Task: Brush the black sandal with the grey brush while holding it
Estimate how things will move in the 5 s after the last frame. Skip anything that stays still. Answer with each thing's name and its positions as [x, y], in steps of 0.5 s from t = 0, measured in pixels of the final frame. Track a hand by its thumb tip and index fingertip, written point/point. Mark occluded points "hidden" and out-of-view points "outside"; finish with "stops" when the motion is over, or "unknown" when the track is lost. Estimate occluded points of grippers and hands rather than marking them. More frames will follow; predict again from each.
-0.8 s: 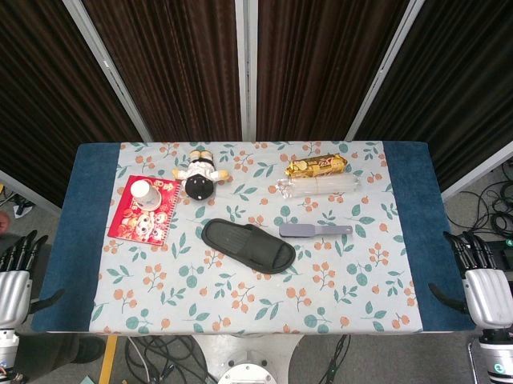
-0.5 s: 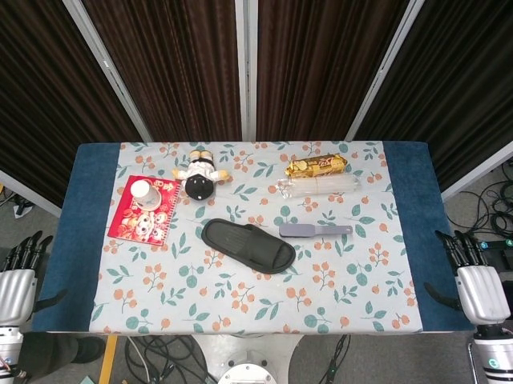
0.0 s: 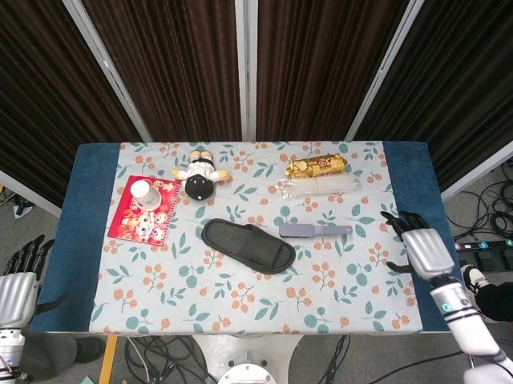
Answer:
grey brush: [313, 230] [313, 230] [313, 230] [313, 232] [312, 231] [310, 228] [319, 219] [333, 217] [327, 220] [320, 226] [300, 231]
left robot hand: [69, 293]/[54, 240] [70, 293]/[55, 238] [69, 293]/[54, 239] [66, 294]/[49, 241] [65, 292]/[47, 240] [64, 292]/[46, 240] [91, 278]/[83, 223] [163, 259]/[180, 208] [217, 257]/[248, 217] [224, 258]/[252, 221] [226, 257]/[250, 222]
right robot hand: [386, 263]/[381, 212] [341, 246]/[328, 211] [336, 246]/[328, 222] [329, 250]/[325, 226] [323, 250]/[320, 226] [321, 242]/[318, 224] [332, 230]/[327, 216] [347, 226]/[341, 213] [342, 229]/[337, 215] [336, 234]/[330, 221] [316, 238]/[309, 224]

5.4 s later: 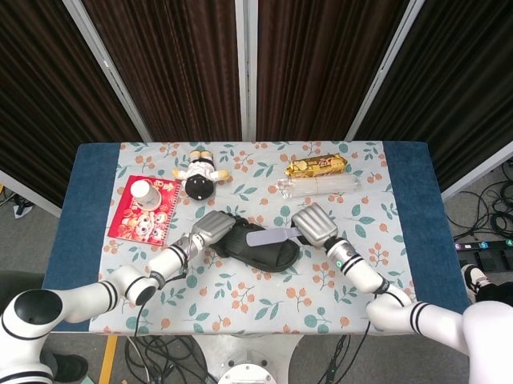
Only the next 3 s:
grey brush: [284, 234] [285, 250] [290, 247] [291, 244] [305, 235] [328, 233] [333, 222]
left robot hand: [228, 256]/[248, 222] [227, 257]/[247, 223] [227, 257]/[248, 224] [225, 257]/[246, 223] [225, 257]/[246, 223] [223, 256]/[245, 222] [215, 245]/[248, 206]
right robot hand: [301, 240]/[293, 227] [299, 251]/[290, 241] [304, 248]/[296, 236] [306, 245]/[298, 234] [321, 238]/[313, 226] [346, 238]/[338, 224] [348, 230]/[342, 216]

